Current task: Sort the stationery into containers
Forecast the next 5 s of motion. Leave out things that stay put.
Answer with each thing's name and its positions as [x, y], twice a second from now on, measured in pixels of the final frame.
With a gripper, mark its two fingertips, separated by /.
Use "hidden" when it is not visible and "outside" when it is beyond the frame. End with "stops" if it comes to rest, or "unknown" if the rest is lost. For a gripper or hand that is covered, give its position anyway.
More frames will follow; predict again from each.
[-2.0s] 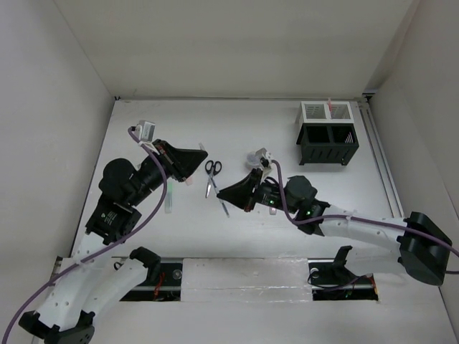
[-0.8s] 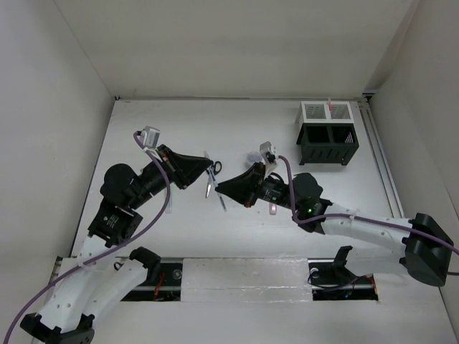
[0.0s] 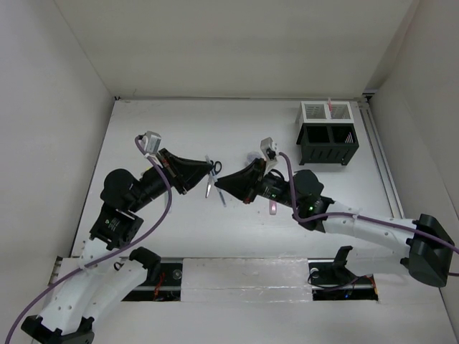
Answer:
blue pen: [217, 184] [214, 182] [215, 181] [212, 178] [210, 174] [202, 173] [200, 172] [200, 164] [204, 166] [263, 117] [320, 91]
translucent blue pen cap: [208, 161] [208, 157] [208, 156] [205, 153] [202, 149] [199, 149] [194, 150] [196, 144] [198, 147] [260, 99] [319, 73]
robot's left gripper: [211, 163]/[212, 164] [211, 160]/[212, 161] [210, 159]/[211, 160] [208, 156]/[209, 157] [206, 152]/[207, 153] [202, 150]/[204, 152] [199, 155]/[209, 161] [170, 150]/[194, 158] [132, 148]/[159, 142] [147, 165]/[174, 160] [144, 167]/[172, 164]
robot's right gripper: [215, 180]/[215, 180] [213, 177]/[213, 177] [214, 176]/[214, 175] [211, 172]/[211, 172] [210, 168]/[210, 168] [200, 170]/[200, 170] [199, 170]/[199, 169] [199, 163]/[199, 163] [203, 165]/[203, 164] [261, 114]/[262, 114] [321, 86]/[322, 86]

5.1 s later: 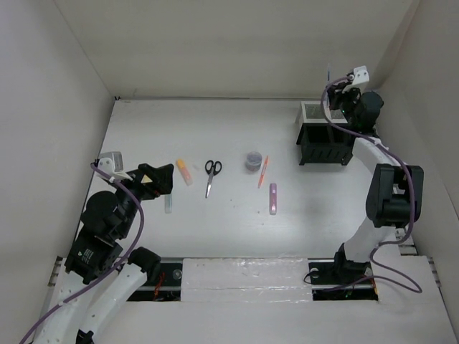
blue pen: [329, 87] [333, 94] [337, 101] [339, 109] [339, 110] [337, 110] [335, 113] stops
translucent blue pen cap: [329, 70] [335, 77] [340, 85] [340, 97] [339, 98] [336, 99] [333, 101] stops
robot's right gripper: [327, 86]/[327, 86] [333, 92]/[333, 92] [339, 97]/[339, 97] [340, 106]/[341, 106] [339, 107]/[341, 107] [337, 111]/[341, 110] [334, 111]/[342, 110] [309, 95]/[332, 90] [257, 146]/[280, 143] [266, 161]/[284, 162] [260, 174]/[275, 174]

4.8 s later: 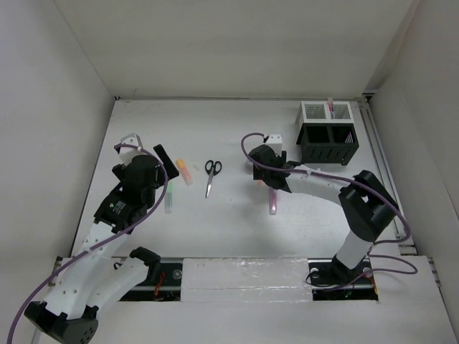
thin orange pen: [263, 171] hidden [265, 171] [266, 170] [268, 163] [269, 152] [271, 155] [270, 157] stops
robot's left gripper: [142, 174]/[170, 162] [143, 174]/[170, 162] [144, 173]/[171, 162] [144, 173]/[171, 162] [145, 173]/[172, 162] [165, 160]/[191, 147] [186, 161]/[203, 143] [188, 163]/[201, 148] [191, 170]/[201, 158] [194, 170]/[200, 162] [193, 171]/[197, 166]
robot's right gripper: [260, 171]/[277, 171] [259, 176]/[273, 175] [262, 172]/[273, 172] [265, 171]/[266, 170] [272, 170]/[274, 170] [270, 153]/[271, 153] [272, 157]/[273, 157] [269, 160]/[270, 159] stops

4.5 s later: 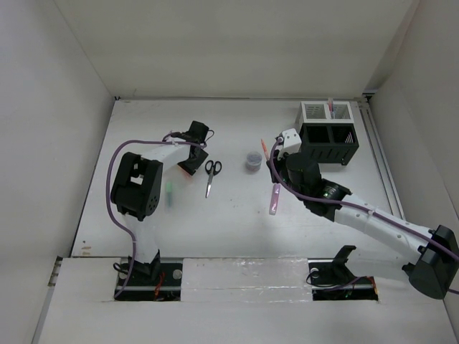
thin orange pen: [269, 160] [270, 160] [270, 160] [271, 160] [243, 173] [214, 181] [207, 175] [206, 172] [206, 167] stops
robot's left gripper: [194, 170]/[200, 163] [194, 171]/[197, 166] [195, 168]/[197, 166] [196, 167]/[196, 166] [195, 121]/[197, 120] [191, 131]/[192, 131] [195, 134]/[196, 135] stops
robot's right gripper: [268, 161]/[269, 160] [270, 162]/[271, 161] [274, 161]/[275, 161] [271, 162]/[272, 161] [243, 174]/[244, 173] [209, 184]/[209, 183] [206, 178]/[206, 177] [206, 175]/[206, 174] [205, 169]/[206, 169] [203, 167]/[203, 167] [202, 166]/[202, 166]

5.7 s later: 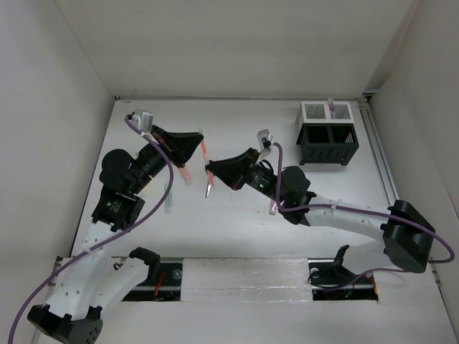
thin orange pen: [208, 163] [209, 161] [204, 160] [202, 158] [199, 154] [196, 152] [192, 151] [191, 150] [201, 136] [283, 97] [339, 90]
translucent orange pen cap: [201, 133] [202, 133] [204, 134] [199, 133] [195, 128] [193, 127] [192, 125] [193, 127] [204, 117] [287, 78] [344, 74]
robot's left gripper: [200, 133]/[201, 134] [200, 133]/[201, 133] [203, 134]/[204, 134] [199, 135]/[200, 135] [195, 129]/[196, 129] [193, 127]/[194, 127] [191, 124]/[192, 124] [191, 136]/[199, 136] [175, 134]/[197, 134] [148, 154]/[175, 148] [148, 158]/[175, 152]
robot's right gripper: [207, 164]/[208, 163] [210, 161]/[210, 161] [203, 162]/[203, 161] [202, 159]/[202, 159] [199, 153]/[199, 153] [197, 151]/[197, 150] [191, 150]/[191, 149] [190, 152]/[191, 151] [198, 140]/[198, 139] [286, 91]/[287, 90] [338, 85]/[339, 85]

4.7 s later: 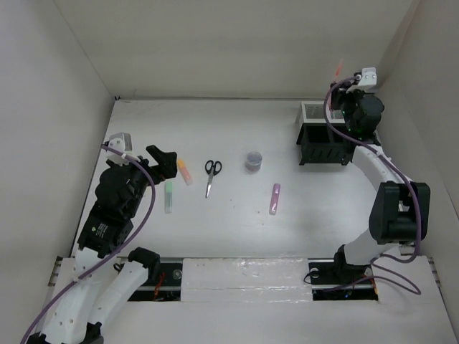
thin orange pen: [335, 82] [343, 98] [340, 104] [342, 108] [340, 109] [337, 111] [335, 112] hidden [335, 112] stops
translucent orange pen cap: [341, 64] [347, 84] [344, 90] [346, 94] [343, 95] [338, 99] [334, 102] hidden [334, 102] stops
robot's right gripper: [331, 84]/[332, 84] [341, 96]/[342, 96] [339, 104]/[340, 104] [341, 109]/[342, 109] [339, 109]/[342, 109] [337, 109]/[343, 109] [336, 101]/[345, 101] [284, 105]/[308, 100] [250, 152]/[272, 144] [243, 165]/[263, 157] [244, 163]/[260, 156]

